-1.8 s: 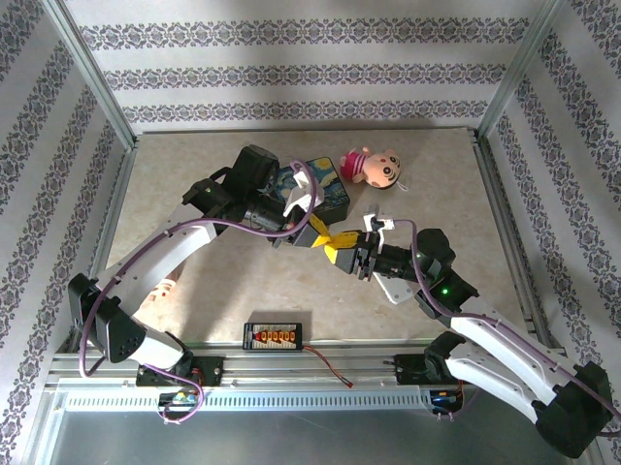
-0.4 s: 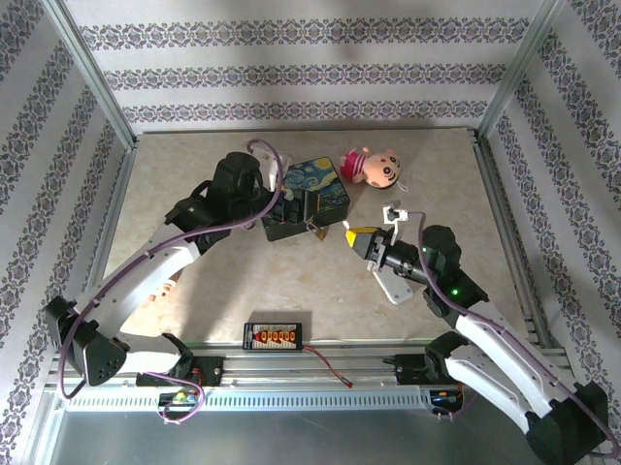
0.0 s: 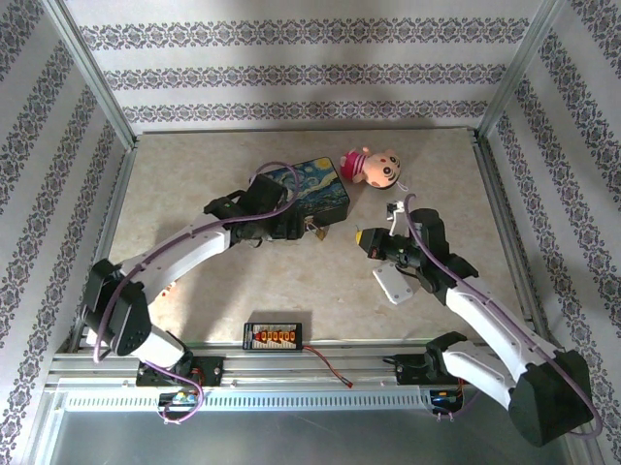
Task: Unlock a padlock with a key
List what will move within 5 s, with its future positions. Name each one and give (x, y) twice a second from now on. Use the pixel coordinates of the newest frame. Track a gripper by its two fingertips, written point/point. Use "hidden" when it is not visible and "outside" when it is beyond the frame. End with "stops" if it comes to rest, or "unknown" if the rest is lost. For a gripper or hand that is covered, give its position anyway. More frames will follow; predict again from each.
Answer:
robot's left gripper: (268, 226)/(300, 226) (254, 246)/(287, 239) (264, 245)/(292, 233) (299, 251)/(326, 241) (294, 242)/(322, 232) (268, 243)/(296, 234) (288, 237)/(320, 229) (289, 233)/(320, 227) (284, 236)/(312, 233) (298, 237)/(316, 235) (300, 238)/(314, 236)
robot's right gripper: (357, 235)/(357, 235) (354, 244)/(354, 244) (338, 233)/(338, 233) (356, 232)/(356, 232) (358, 231)/(358, 231) (358, 234)/(358, 234) (359, 233)/(359, 233) stops

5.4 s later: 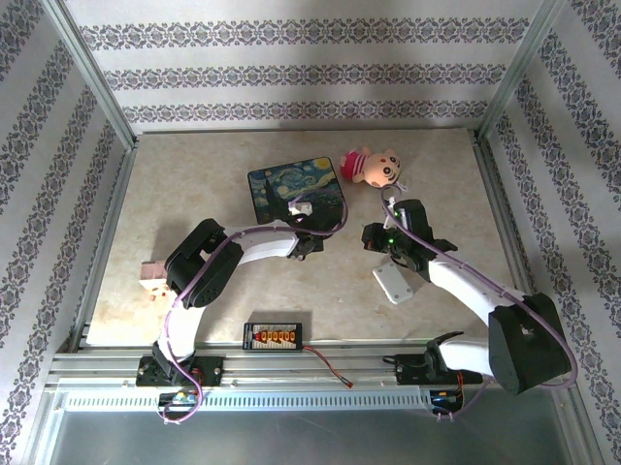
small silver key: (365, 229) (366, 233) (366, 238) (367, 241) (360, 246) (343, 256) (331, 257) (325, 250) (324, 246) (325, 243) (325, 241)
robot's left gripper: (303, 239)/(312, 238) (303, 237)/(314, 237) (305, 237)/(315, 236) (306, 237)/(315, 236) (310, 238)/(318, 236) (320, 238)/(327, 235) (322, 238)/(329, 234) stops
robot's right gripper: (363, 231)/(363, 231) (365, 240)/(365, 240) (365, 240)/(365, 240) (365, 245)/(365, 245) (359, 252)/(359, 252) (339, 260)/(339, 260) (329, 259)/(329, 259) (324, 252)/(324, 252) (323, 249)/(323, 249) stops

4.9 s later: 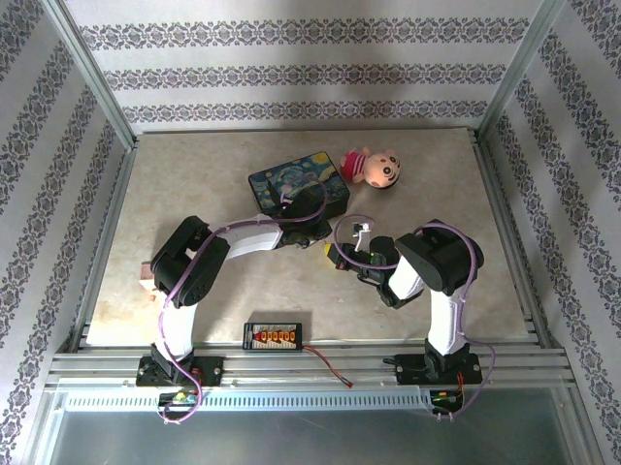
robot's right gripper: (325, 245)/(325, 245) (324, 245)/(324, 245) (324, 243)/(324, 243) (324, 242)/(324, 242) (324, 242)/(324, 242) (325, 240)/(325, 240) (326, 240)/(326, 240) (325, 240)/(325, 240) (329, 240)/(329, 240) (330, 239)/(330, 239) (335, 237)/(335, 237)

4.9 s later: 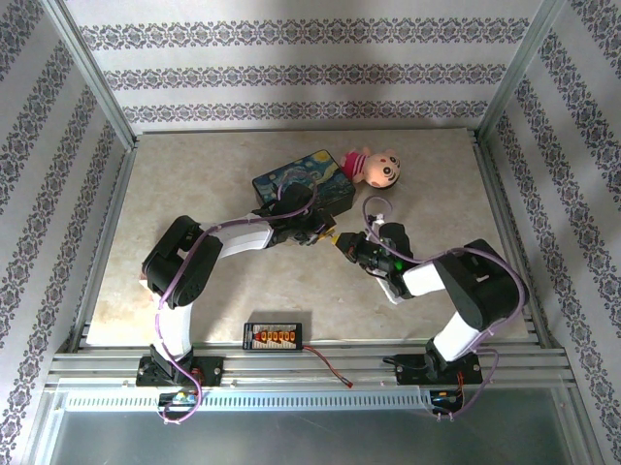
robot's left gripper: (332, 231)/(338, 226) (339, 230)/(344, 225) (339, 230)/(344, 225) (338, 228)/(343, 223) (340, 227)/(345, 222) (340, 227)/(345, 222) (340, 227)/(345, 222) (340, 227)/(345, 222) (340, 227)/(345, 222) (338, 225)/(343, 220) (340, 227)/(348, 217)
robot's right gripper: (333, 238)/(333, 238) (340, 235)/(340, 235) (335, 233)/(335, 233) (333, 231)/(337, 234) (334, 229)/(349, 236) (340, 228)/(351, 233) (341, 237)/(348, 241) (338, 233)/(343, 235) (336, 233)/(338, 234) (334, 231)/(334, 231) (334, 229)/(334, 229)

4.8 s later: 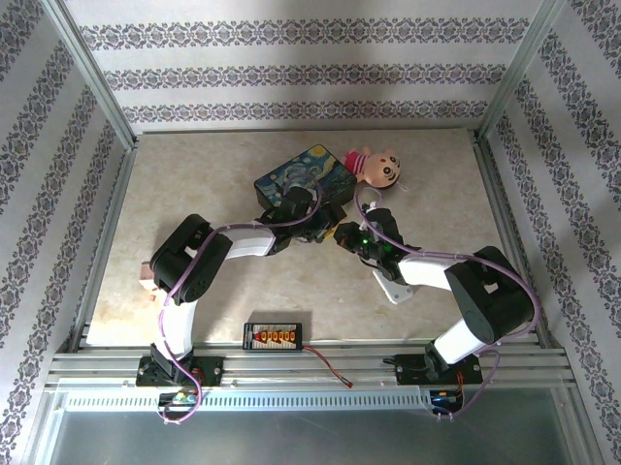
Starry Night tin box: (305, 188) (300, 188) (295, 188) (290, 188) stops
robot's left gripper: (340, 227)/(350, 217) (337, 226)/(345, 216) (336, 222)/(341, 216) (333, 221)/(335, 218) (332, 221)/(333, 219) (331, 223)/(334, 219) (327, 227)/(334, 218) (320, 231)/(330, 223) (328, 221)/(337, 214) stops
robot's right gripper: (334, 229)/(334, 229) (333, 227)/(333, 227) (332, 223)/(332, 223) (329, 222)/(331, 224) (331, 216)/(338, 219) (338, 204)/(343, 208) (331, 209)/(334, 212) (335, 200)/(336, 200) (331, 208)/(331, 208) stops

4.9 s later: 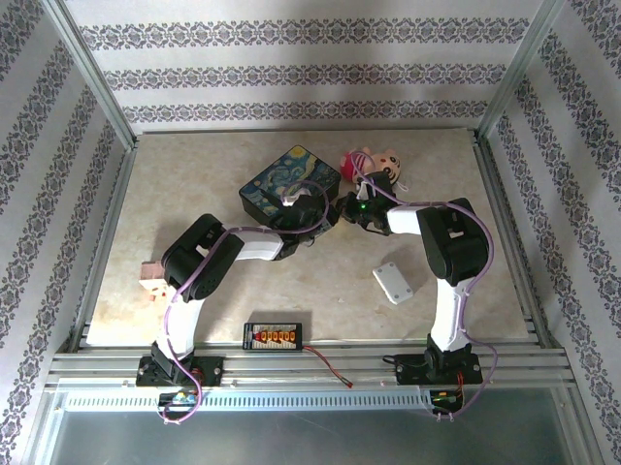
Starry Night tin box: (289, 189) (289, 189) (289, 189) (289, 189) (289, 189) (297, 193) (304, 198) (307, 200) (306, 199) (299, 194) (294, 191)
small silver key: (338, 223) hidden hidden hidden hidden (338, 226) (336, 237) hidden hidden hidden hidden
robot's left gripper: (328, 220)/(338, 213) (328, 219)/(339, 213) (327, 217)/(337, 210) (332, 212)/(339, 208) (333, 213)/(336, 211) (336, 225)/(337, 224) (335, 234)/(336, 233) (330, 238)/(340, 231) (326, 243)/(342, 232) (317, 237)/(339, 224) (316, 235)/(336, 224)
robot's right gripper: (332, 207)/(332, 207) (336, 209)/(336, 209) (366, 196)/(371, 199) (370, 200)/(376, 203) (367, 204)/(373, 207) (353, 224)/(359, 225) (347, 244)/(354, 242) (347, 234)/(350, 234) (349, 225)/(350, 225) (336, 206)/(337, 206) (331, 210)/(331, 211)

